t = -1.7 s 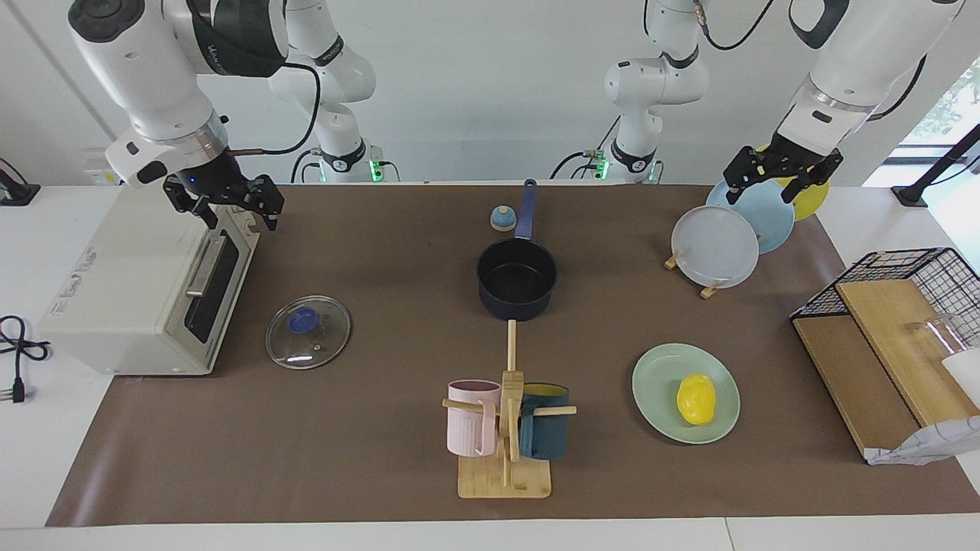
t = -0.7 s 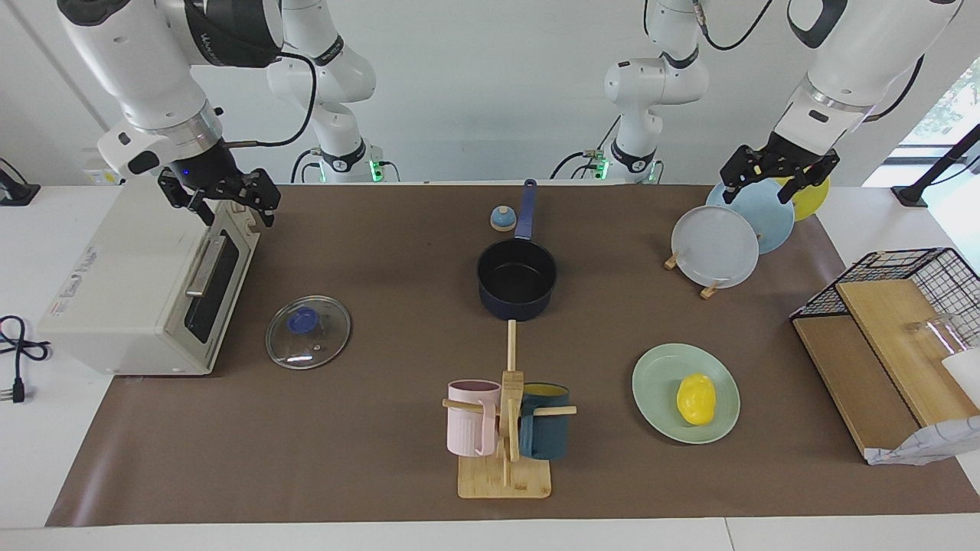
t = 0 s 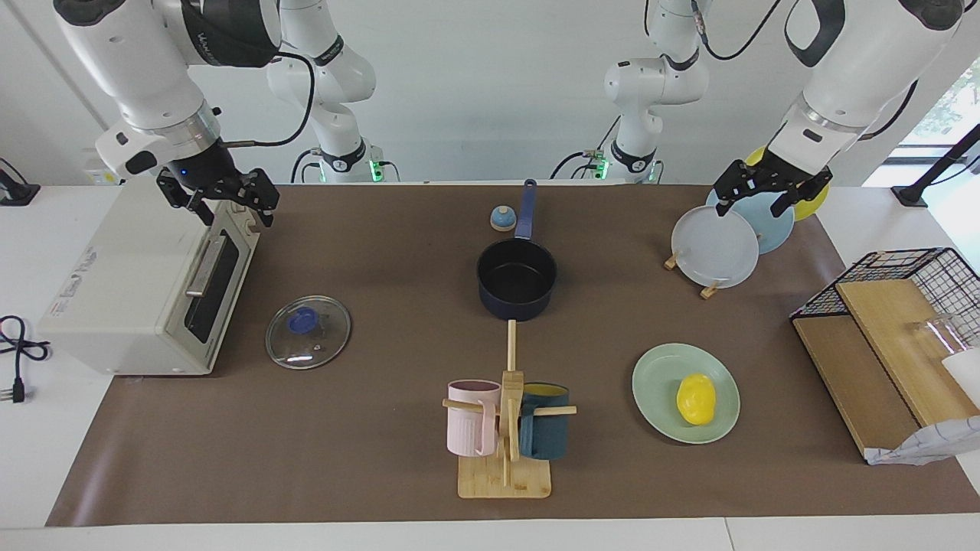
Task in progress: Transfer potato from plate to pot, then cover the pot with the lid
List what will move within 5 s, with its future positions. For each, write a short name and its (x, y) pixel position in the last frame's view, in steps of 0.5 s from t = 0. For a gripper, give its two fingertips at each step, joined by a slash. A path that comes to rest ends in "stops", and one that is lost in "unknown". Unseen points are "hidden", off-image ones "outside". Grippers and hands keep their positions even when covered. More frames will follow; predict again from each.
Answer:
yellow potato: (697, 399) (697, 399) (697, 399) (697, 399) (697, 399) (697, 399) (706, 370) (676, 299) (577, 263) (524, 270) (518, 274)
glass lid with blue knob: (308, 332) (308, 332) (308, 332) (308, 332) (308, 332) (308, 332) (308, 330) (305, 320) (336, 284) (363, 262) (366, 261)
robot's left gripper: (722, 220)/(773, 219) (706, 284)/(755, 285) (695, 356)/(742, 355) (693, 394)/(739, 393) (681, 396)/(727, 396) (681, 398)/(722, 398) (693, 388)/(723, 387) (634, 262)/(665, 259) (512, 251)/(539, 251) (511, 271)/(537, 270) (504, 278)/(528, 277)
robot's right gripper: (212, 221)/(267, 222) (213, 222)/(268, 223) (246, 270)/(299, 269) (274, 325)/(322, 319) (284, 329)/(329, 321) (279, 331)/(323, 321) (286, 331)/(319, 323) (285, 312)/(317, 304) (314, 266)/(348, 256) (343, 258)/(377, 248) (345, 258)/(378, 248)

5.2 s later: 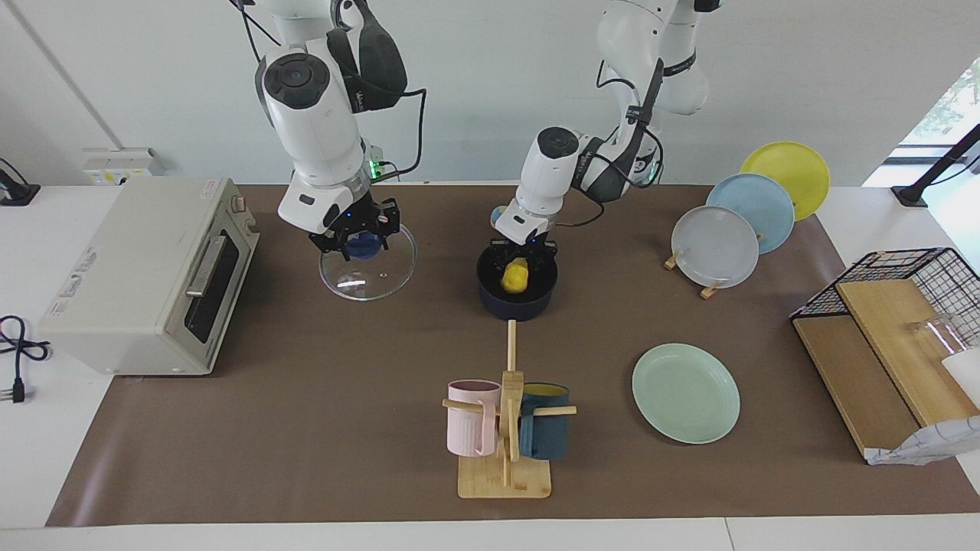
glass lid with blue knob: (367, 260) (382, 259) (386, 262) (448, 249) (496, 249) (517, 262) stops
robot's left gripper: (501, 277)/(526, 277) (501, 276)/(528, 277) (510, 271)/(550, 271) (649, 225)/(699, 226) (709, 223)/(758, 226) (710, 222)/(759, 225) (725, 202)/(779, 203) (735, 190)/(790, 190) stops
robot's right gripper: (349, 256)/(383, 247) (366, 253)/(400, 245) (368, 258)/(402, 249) (427, 247)/(460, 241) (494, 242)/(525, 236) (502, 263)/(531, 258) stops

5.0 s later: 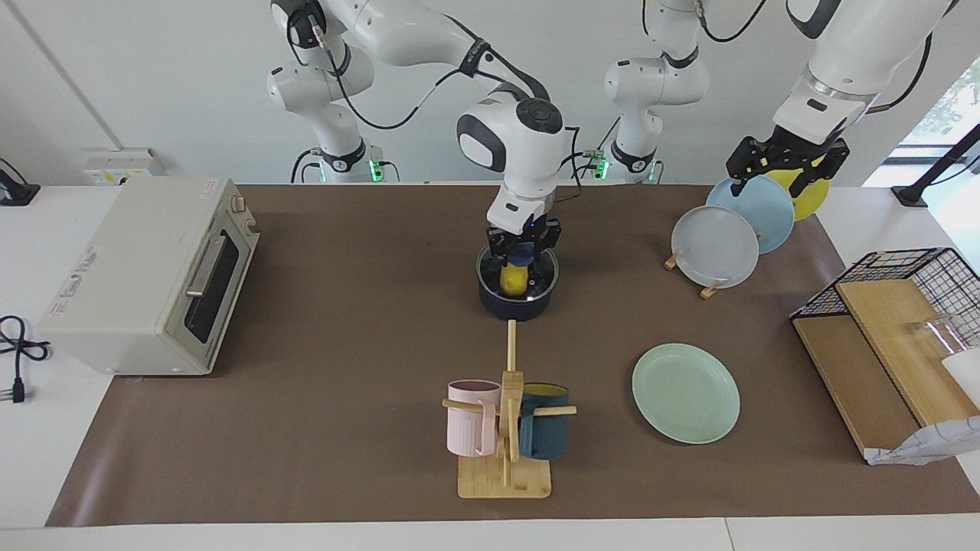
robot's right gripper: (505, 264)/(533, 260) (496, 267)/(537, 261) (439, 260)/(489, 260) (311, 207)/(367, 208) (237, 205)/(294, 207) (228, 202)/(284, 205) (219, 198)/(274, 201) (223, 202)/(278, 204) (217, 202)/(271, 205) stops

